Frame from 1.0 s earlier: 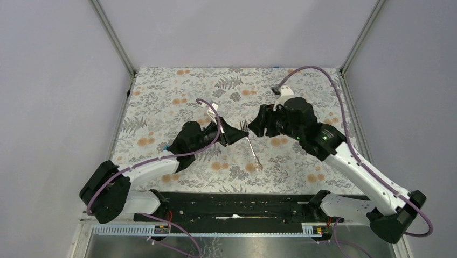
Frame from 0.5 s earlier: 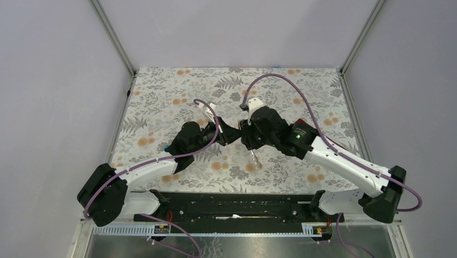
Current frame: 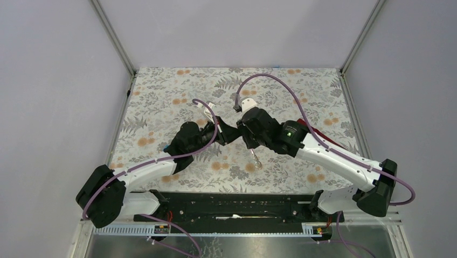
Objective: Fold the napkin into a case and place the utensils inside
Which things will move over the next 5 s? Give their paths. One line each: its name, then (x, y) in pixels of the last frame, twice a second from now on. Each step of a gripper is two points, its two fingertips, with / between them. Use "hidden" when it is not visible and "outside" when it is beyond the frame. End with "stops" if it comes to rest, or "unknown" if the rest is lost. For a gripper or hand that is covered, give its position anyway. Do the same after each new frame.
silver fork: (250, 144) (250, 144) (275, 129) (303, 128) (305, 131) (305, 130) (308, 136) (311, 137) stops
robot's left gripper: (244, 131)/(244, 131) (244, 131)/(244, 131) (228, 129)/(234, 130) (216, 129)/(223, 136) (217, 138)/(225, 146) stops
robot's right gripper: (243, 139)/(248, 136) (245, 137)/(245, 137) (269, 124)/(269, 124) (295, 126)/(295, 126) (296, 129)/(296, 129) (299, 128)/(299, 128) (302, 134)/(302, 134) (307, 138)/(307, 138) stops

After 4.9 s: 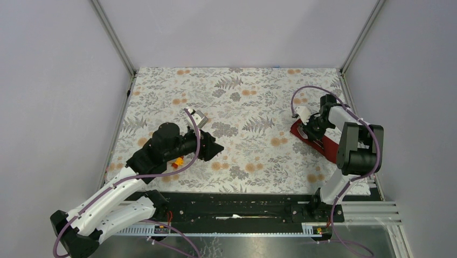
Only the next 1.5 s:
robot's left gripper: (216, 140)/(224, 147) (216, 140)/(224, 147) (215, 139)/(223, 146) (211, 122)/(224, 132)
robot's right gripper: (310, 139)/(310, 139) (309, 139)/(310, 137) (302, 131)/(312, 120) (296, 121)/(316, 115)

